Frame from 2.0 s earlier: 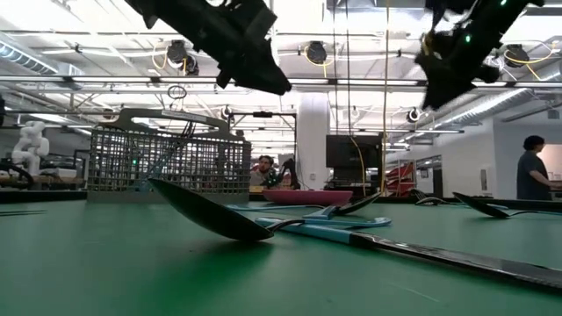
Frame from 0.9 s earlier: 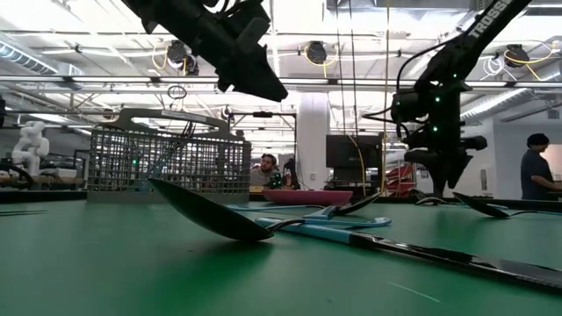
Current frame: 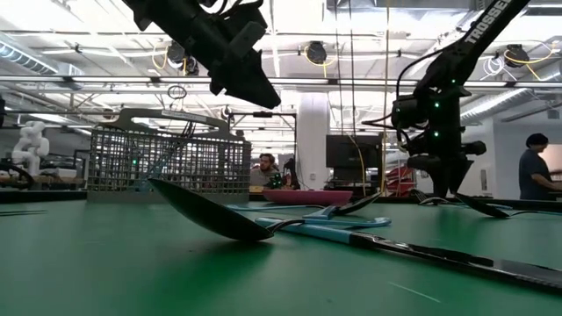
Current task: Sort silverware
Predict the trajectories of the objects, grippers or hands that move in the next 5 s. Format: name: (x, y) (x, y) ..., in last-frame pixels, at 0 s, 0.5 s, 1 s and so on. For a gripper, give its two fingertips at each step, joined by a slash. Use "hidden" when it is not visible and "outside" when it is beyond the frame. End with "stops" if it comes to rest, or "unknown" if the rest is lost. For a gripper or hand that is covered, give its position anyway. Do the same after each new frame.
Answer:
robot's right gripper: (443, 198)/(453, 195) (441, 200)/(451, 196) (441, 194)/(451, 191) (443, 190)/(451, 188) (447, 191)/(454, 189) (447, 199)/(454, 196) (442, 201)/(450, 199) (433, 192)/(441, 191) (440, 202)/(447, 200) (433, 206)/(440, 205) (443, 189)/(451, 187)

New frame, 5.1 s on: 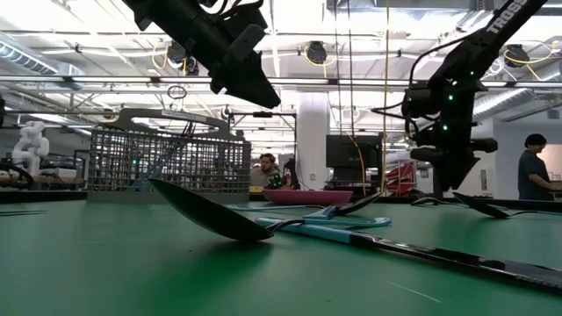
blue-handled fork: (436, 202) (436, 202) (436, 202) (436, 202) (436, 202) (438, 202) (436, 198) (429, 172) (396, 123) (357, 68) (356, 59)
robot's left gripper: (274, 106)/(278, 104) (274, 106)/(278, 104) (274, 106)/(278, 104) (275, 105)/(279, 103) (275, 104)/(279, 102) (275, 104)/(279, 102) (275, 104)/(279, 102) (283, 94)/(287, 91) (276, 66)/(281, 61) (292, 42)/(294, 30) (320, 35)/(323, 23)
robot's right gripper: (444, 192)/(452, 190) (442, 198)/(451, 196) (445, 203)/(453, 201) (450, 209)/(458, 205) (453, 209)/(455, 209) (451, 207)/(451, 207) (438, 199)/(438, 199) (430, 169)/(430, 169) (379, 113)/(379, 113) (353, 63)/(353, 63) (348, 40)/(348, 40)

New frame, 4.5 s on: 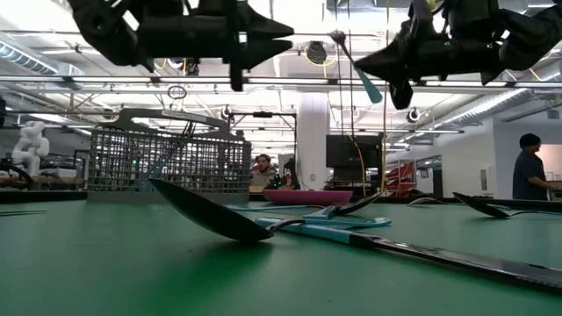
blue-handled fork: (357, 68) (356, 59) (355, 50) (354, 42) (354, 41) (355, 39) (330, 38) (254, 44) (185, 84) (163, 117) (160, 134)
robot's left gripper: (292, 42)/(294, 30) (320, 35)/(323, 23) (335, 30)/(338, 18) (347, 24)/(351, 13) (350, 24)/(353, 15) (351, 20)/(351, 20) (343, 26)/(343, 26) (256, 27)/(256, 27) (182, 88)/(182, 88) (170, 107)/(170, 107) (163, 121)/(164, 121)
robot's right gripper: (353, 63)/(353, 63) (348, 40)/(348, 40) (348, 37)/(348, 37) (349, 34)/(349, 34) (349, 34)/(349, 34) (349, 33)/(349, 34) (362, 22)/(358, 38) (362, 70)/(361, 85) (358, 81)/(357, 94) stops

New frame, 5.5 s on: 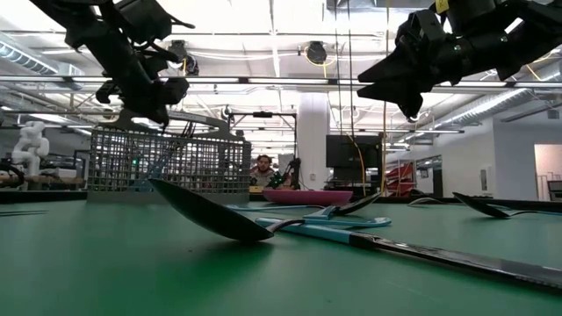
robot's left gripper: (163, 121)/(168, 121) (157, 104)/(166, 104) (192, 76)/(199, 70) (237, 59)/(239, 50) (262, 64)/(261, 56) (265, 1)/outside (250, 48)/(248, 37) (273, 143)/(275, 140) (299, 164)/(294, 165) (312, 208)/(308, 210) (303, 218)/(299, 220)
robot's right gripper: (357, 79)/(357, 92) (357, 78)/(356, 92) (356, 75)/(355, 88) (357, 76)/(356, 89) (356, 54)/(351, 71) (350, 30)/(343, 53) (337, 35)/(334, 52) (332, 71)/(338, 81) (335, 71)/(339, 80) (352, 46)/(353, 57) (350, 39)/(352, 51)

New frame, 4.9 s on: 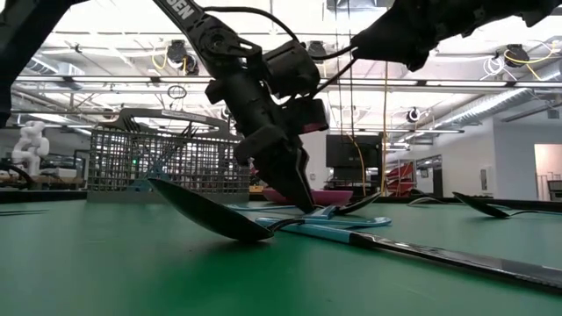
blue-handled spoon: (304, 205) (289, 195) (274, 185) (251, 169) (228, 153) (229, 128) (225, 66) (223, 76) (222, 86) (220, 107) (212, 125)
blue-handled knife: (322, 212) (315, 207) (308, 202) (303, 200) (298, 208) (301, 213) stops
robot's left gripper: (307, 215)/(304, 217) (296, 221)/(296, 221) (272, 201)/(271, 201) (245, 167)/(244, 168) (226, 154)/(225, 155) (233, 131)/(233, 132) (232, 69)/(232, 69) (225, 56)/(226, 55) (224, 75)/(225, 75) (226, 97)/(227, 97) (221, 109)/(222, 109)
robot's right gripper: (351, 42)/(353, 53) (348, 28)/(350, 41) (348, 17)/(349, 30) (347, 7)/(348, 21) (347, 5)/(347, 19) (347, 6)/(348, 20) outside/(352, 13) outside/(352, 13) (354, 0)/(352, 16) (355, 10)/(353, 23) (354, 11)/(353, 24)

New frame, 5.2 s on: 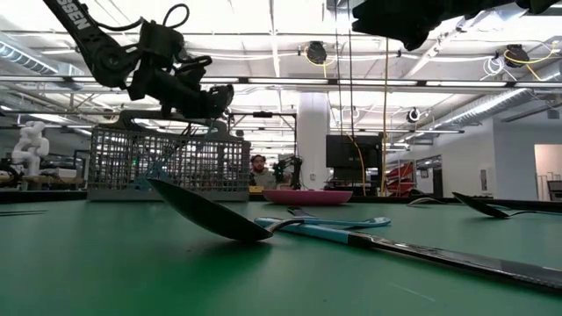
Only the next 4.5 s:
blue-handled spoon: (209, 132) (205, 154) (204, 160) stops
robot's left gripper: (219, 115)/(220, 115) (219, 121)/(223, 121) (228, 74)/(235, 71) (223, 51)/(227, 43) (134, 87)/(129, 70) outside outside outside outside outside
robot's right gripper: (352, 14)/(352, 26) (349, 11)/(349, 23) (348, 2)/(348, 15) outside/(348, 8) (344, 6)/(346, 17) (336, 44)/(340, 52) (348, 72)/(346, 80) (322, 81)/(321, 88) stops

